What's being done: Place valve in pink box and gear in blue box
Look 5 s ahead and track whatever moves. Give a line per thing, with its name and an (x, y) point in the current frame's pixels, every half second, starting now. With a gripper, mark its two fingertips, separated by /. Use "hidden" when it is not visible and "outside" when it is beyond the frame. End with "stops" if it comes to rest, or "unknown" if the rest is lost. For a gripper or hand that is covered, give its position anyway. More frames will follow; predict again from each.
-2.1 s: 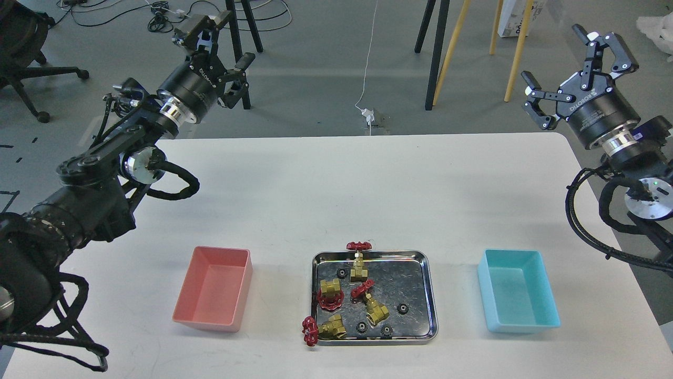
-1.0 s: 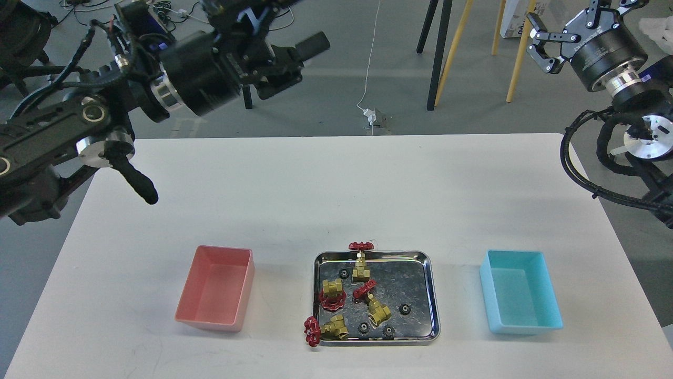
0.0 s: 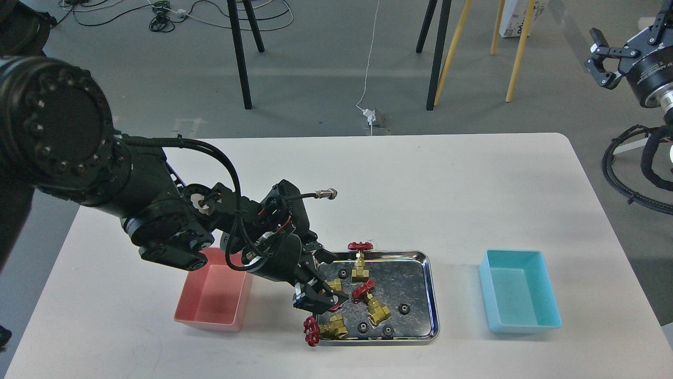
brass valve with red handwheel: (332, 295) (332, 295) (333, 295) (333, 296) (335, 295) (327, 283) (296, 253) (248, 244) (227, 272) (229, 277) (227, 284)
robot's left gripper: (338, 294)/(326, 259) (329, 300)/(316, 268) (330, 301)/(318, 274) (331, 294)/(323, 278) (329, 292)/(327, 286) (323, 281)/(320, 276) (293, 244)/(290, 240) (235, 236)/(232, 232) (217, 271)/(214, 268) (220, 277)/(216, 272) (223, 283)/(213, 270)
robot's right gripper: outside/(598, 27) outside/(604, 13) outside/(606, 15) outside/(605, 19) outside/(605, 23) outside outside outside outside outside outside

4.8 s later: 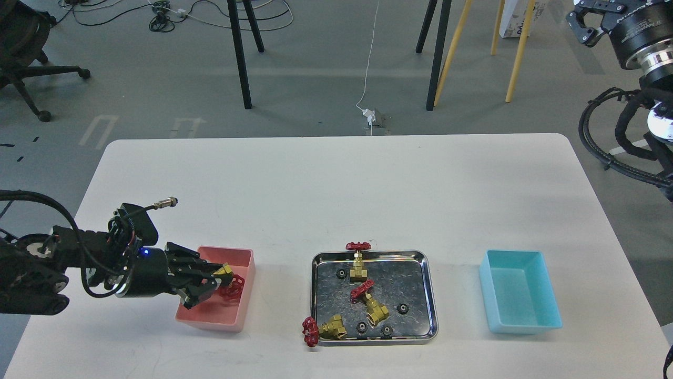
brass valve with red handwheel: (229, 280) (223, 294) stops
small black gear: (404, 308) (404, 308) (404, 308) (404, 308) (404, 308) (404, 308) (404, 308) (404, 308) (404, 310) (406, 301) (501, 233)
robot's left gripper: (222, 282)/(215, 272) (223, 277)/(208, 259) (249, 140)/(231, 139) (319, 39)/(324, 71) (339, 76)/(345, 106) (342, 85)/(347, 115) (340, 87)/(345, 117) (338, 91)/(344, 120) stops
robot's right gripper: outside outside (435, 45)/(448, 78) (391, 273)/(409, 241) (430, 323)/(431, 282) (402, 320)/(401, 292) (400, 318)/(400, 293) (403, 320)/(402, 299) (401, 317)/(401, 307) (400, 300)/(400, 297) (476, 225)/(477, 222)

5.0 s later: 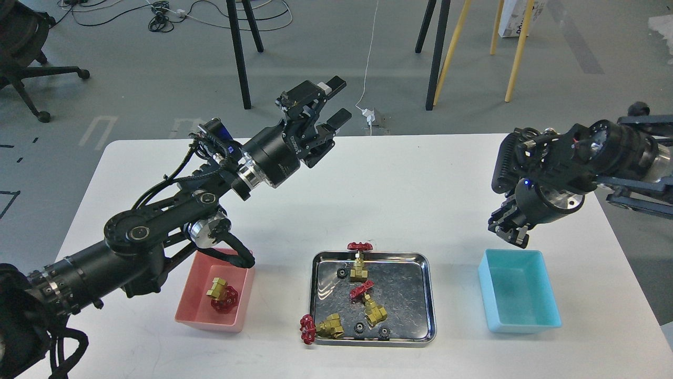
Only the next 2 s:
small black gear: (504, 232) (517, 274) (512, 309) (510, 321) (510, 321)
robot's left gripper: (338, 93)/(343, 123) (337, 93)/(343, 123) (336, 94)/(341, 123) (324, 69)/(333, 101) outside/(227, 22)
robot's right gripper: (479, 225)/(480, 222) (507, 273)/(508, 267) (508, 287)/(518, 254) (469, 126)/(499, 116) outside/(512, 22)

